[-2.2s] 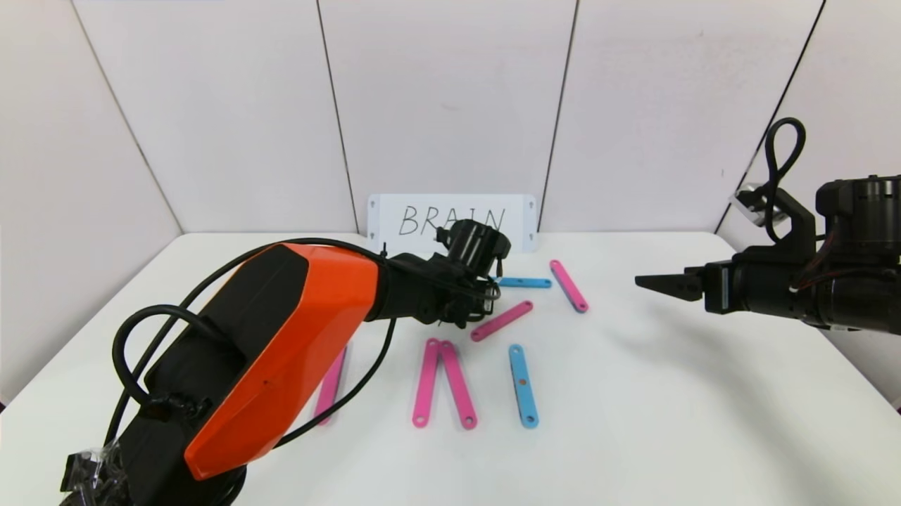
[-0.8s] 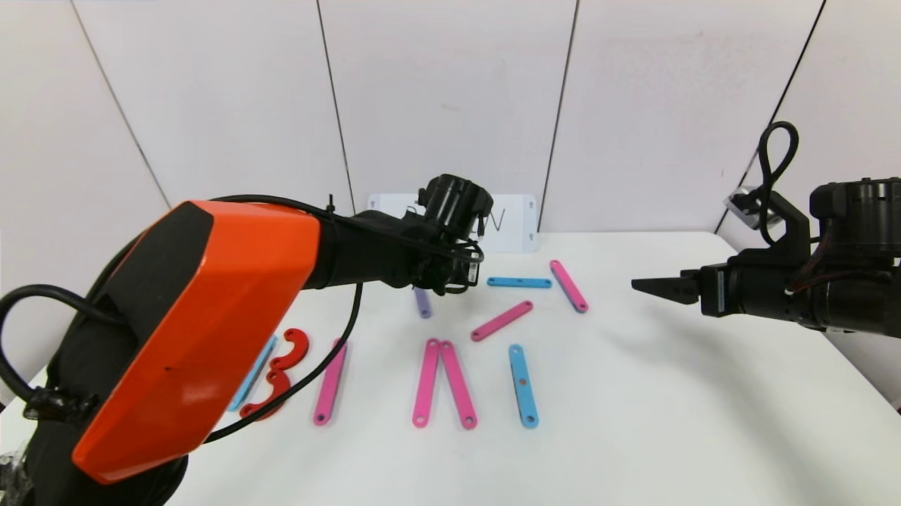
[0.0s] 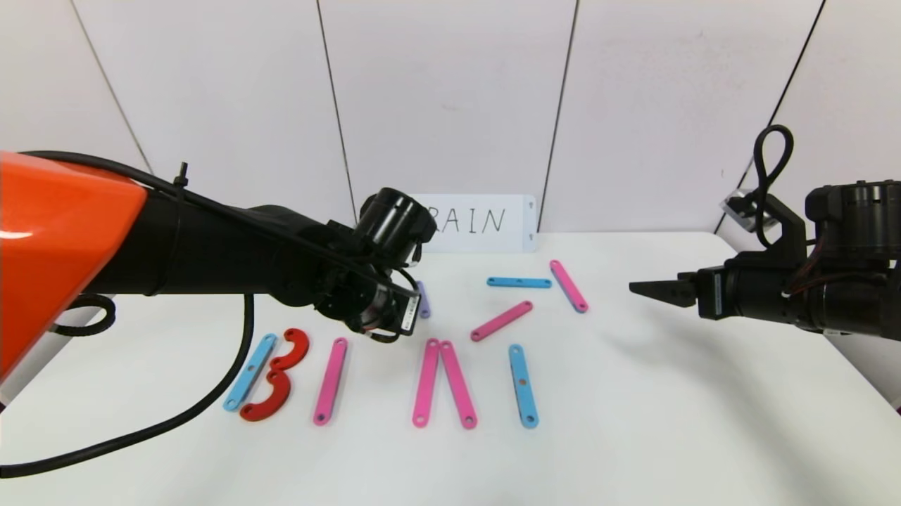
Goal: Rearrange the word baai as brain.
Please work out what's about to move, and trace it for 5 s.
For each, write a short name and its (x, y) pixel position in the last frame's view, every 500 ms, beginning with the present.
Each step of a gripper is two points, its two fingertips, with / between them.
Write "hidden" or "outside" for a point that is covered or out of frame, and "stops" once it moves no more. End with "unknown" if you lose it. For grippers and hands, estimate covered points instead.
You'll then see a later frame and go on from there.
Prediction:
robot's left gripper: (377, 308)/(387, 311) (369, 338)/(378, 341) (365, 350)/(374, 353) (366, 346)/(375, 349) (366, 346)/(377, 351) (353, 333)/(400, 351) (366, 303)/(424, 319) (377, 292)/(434, 295) (383, 292)/(437, 292) (397, 296)/(424, 296) (405, 297)/(412, 297)

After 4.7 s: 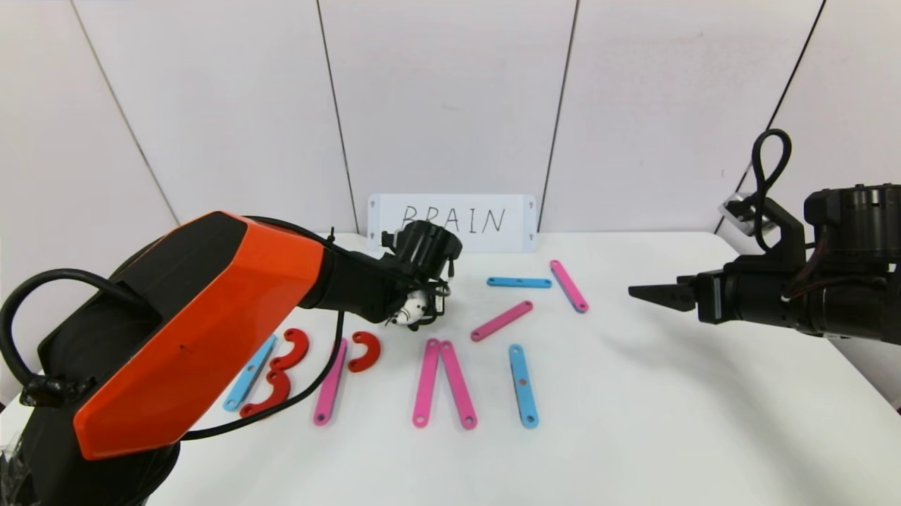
robot's left gripper: (403, 296)/(417, 296) (401, 298)/(409, 298) (388, 304)/(396, 302) (368, 335)/(378, 332) (360, 369)/(370, 365) (355, 388)/(365, 384) (352, 395)/(362, 391) (351, 398)/(361, 395) (340, 405)/(375, 392) (323, 412)/(393, 386) (329, 412)/(400, 385)

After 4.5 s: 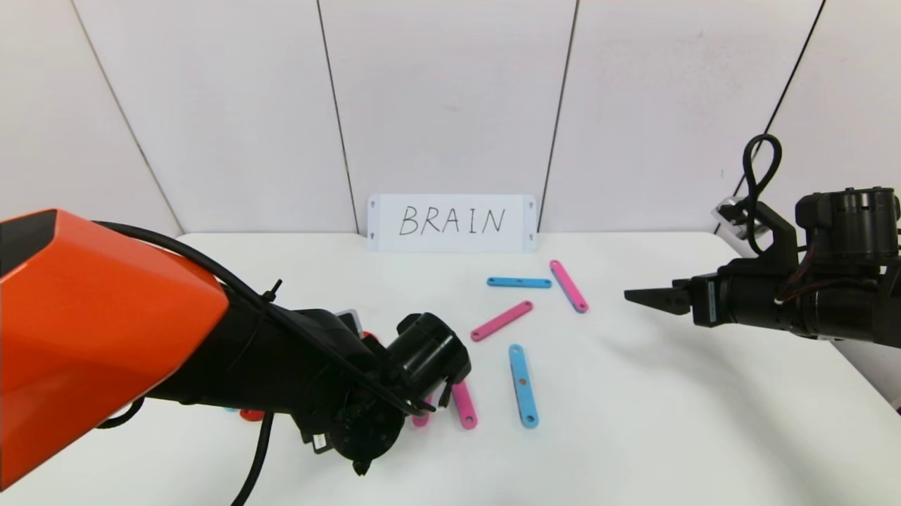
robot's left gripper: (323, 412)/(393, 386) (329, 412)/(399, 385) (336, 416)/(407, 387) (339, 409)/(408, 380) (332, 394)/(402, 366) (309, 372)/(379, 355) (297, 367)/(364, 356) (271, 357)/(339, 357) (271, 361)/(338, 363) stops

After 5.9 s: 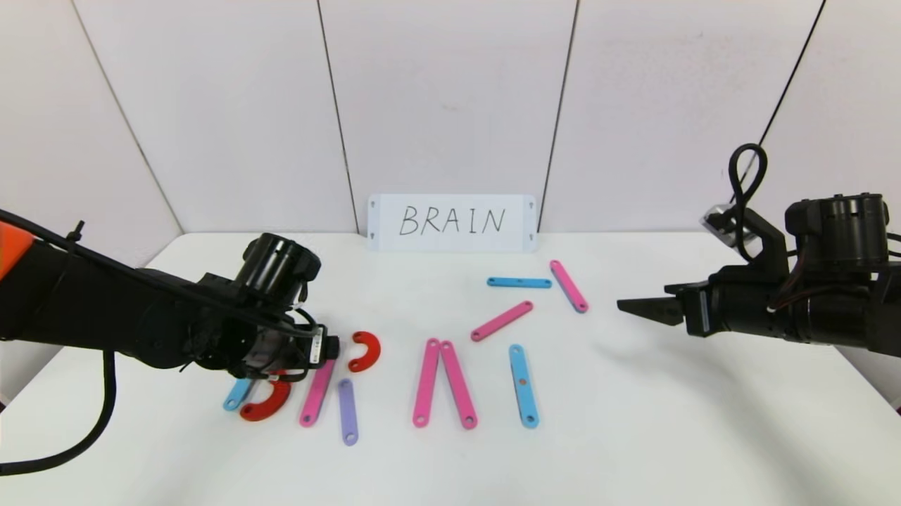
robot's right gripper: (628, 301)/(672, 290) (611, 287)/(658, 274) (557, 289)/(609, 271) (520, 308)/(572, 288) (494, 321)/(550, 308) (481, 319)/(536, 310) (479, 314)/(534, 310) (475, 316)/(530, 312) (479, 311)/(511, 310) (487, 308)/(495, 308) (488, 306)/(495, 306)

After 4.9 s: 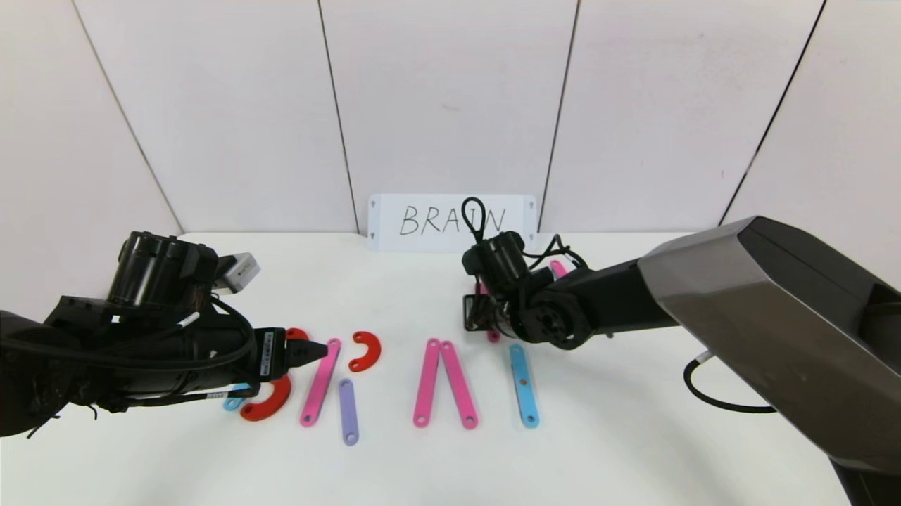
pink strip: (487, 312) (496, 298) (538, 304) (567, 345) (573, 360) (577, 367) (585, 370) stops
robot's right gripper: (487, 307)/(494, 307) (493, 292)/(501, 292) (538, 297)/(546, 297) (569, 340)/(578, 339) (572, 354)/(581, 354) (574, 361)/(583, 361) (576, 362)/(590, 362) (557, 360)/(613, 363) (551, 357)/(617, 362) (538, 358)/(601, 366) (537, 355)/(600, 363)

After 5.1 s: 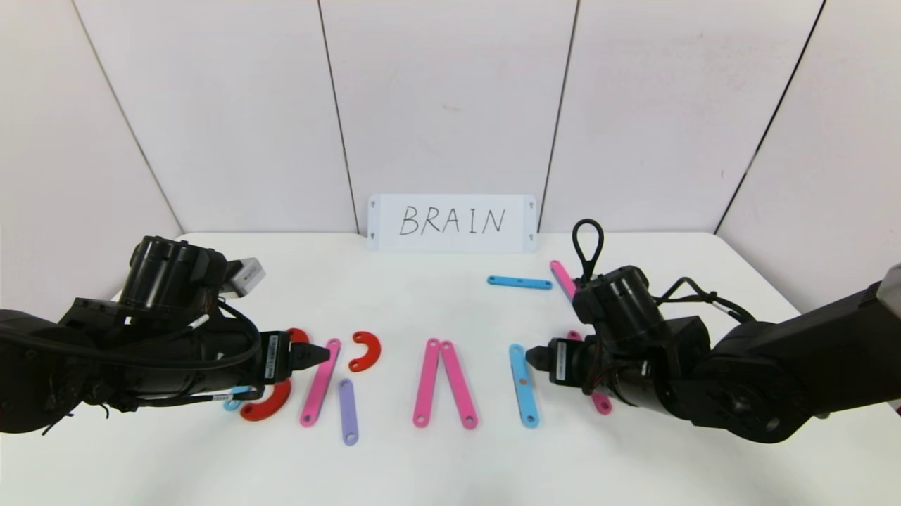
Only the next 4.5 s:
blue strip: (520, 282) (520, 282) (520, 282) (520, 282) (520, 282) (520, 282) (521, 283) (523, 283) (543, 279) (586, 309)
robot's right gripper: (536, 354)/(600, 363) (529, 333)/(591, 335) (519, 289)/(571, 277) (503, 287)/(548, 270) (502, 288)/(545, 272) (502, 289)/(544, 274) (514, 286)/(533, 279) (521, 285)/(527, 283) (532, 276)/(538, 274) (587, 307)/(594, 305)

